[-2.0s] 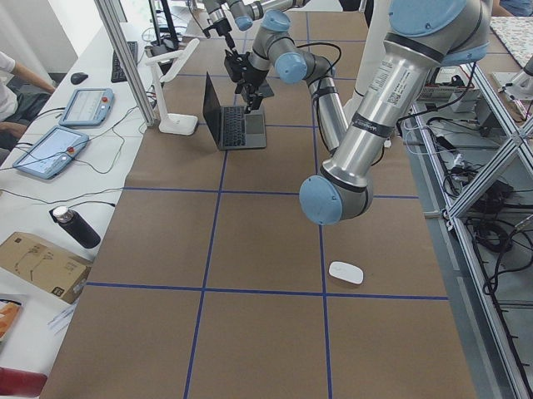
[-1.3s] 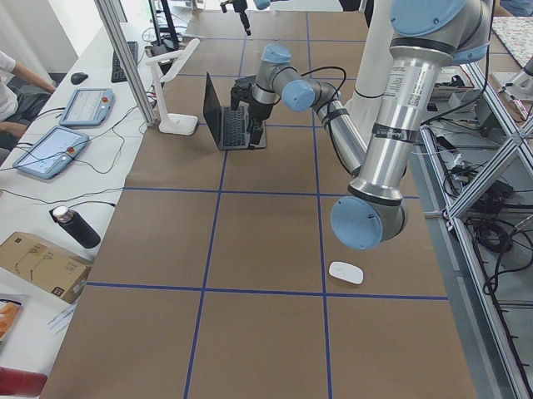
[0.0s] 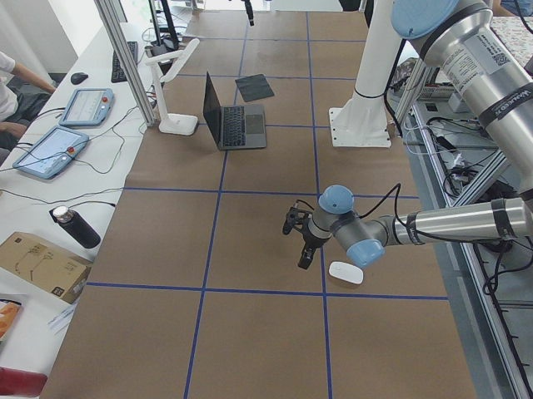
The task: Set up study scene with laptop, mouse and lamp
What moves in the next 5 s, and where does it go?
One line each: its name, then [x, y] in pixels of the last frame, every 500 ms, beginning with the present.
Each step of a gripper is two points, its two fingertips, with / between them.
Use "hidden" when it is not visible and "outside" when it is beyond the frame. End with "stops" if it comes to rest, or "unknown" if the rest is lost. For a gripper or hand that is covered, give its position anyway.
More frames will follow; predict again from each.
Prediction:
robot's left gripper: [300, 265]/[308, 243] [317, 272]/[326, 251] [327, 276]/[337, 256] [332, 280]/[342, 259] [336, 281]/[345, 260] [340, 282]/[348, 261] [343, 284]/[350, 265] [345, 283]/[352, 265] stops

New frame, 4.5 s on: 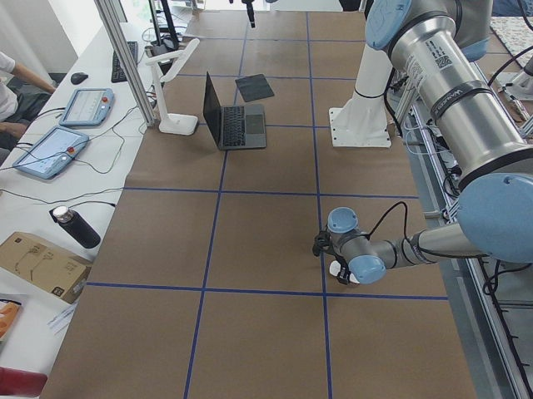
white computer mouse: [346, 273] [345, 268] [344, 264] [337, 244] [323, 209] [309, 173] [295, 144] [281, 118] [267, 91] [260, 82] [257, 83]
robot's left gripper: [346, 281]/[352, 266] [346, 279]/[352, 264] [346, 276]/[352, 261] [344, 256]/[349, 242] [333, 222]/[338, 209] [312, 184]/[316, 171] [294, 140]/[298, 128] [278, 111]/[280, 100] [265, 92]/[267, 83] [261, 84]/[262, 76] [257, 84]/[259, 76]

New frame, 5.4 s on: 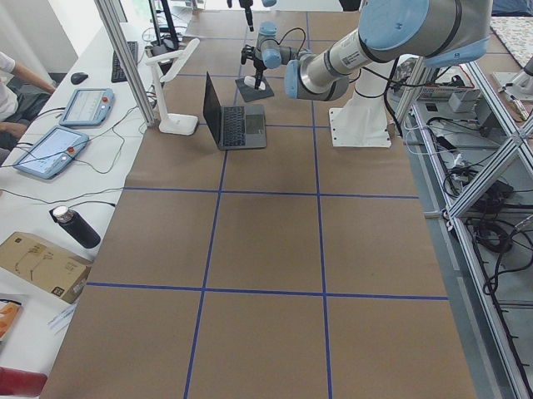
robot's left gripper: [257, 89]/[258, 81] [258, 91]/[259, 83] [259, 92]/[260, 83] [257, 89]/[258, 79] [249, 92]/[250, 81] [237, 114]/[240, 100] [214, 154]/[221, 138] [194, 207]/[205, 186] [186, 231]/[199, 209] [183, 242]/[196, 220] [199, 244]/[212, 221]

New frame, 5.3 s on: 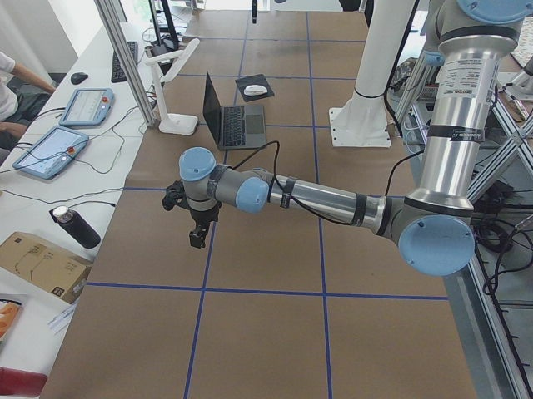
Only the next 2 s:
robot's left gripper: [202, 245]/[215, 221] [207, 239]/[219, 215] [212, 243]/[224, 219] [211, 240]/[223, 216] [210, 237]/[222, 213]

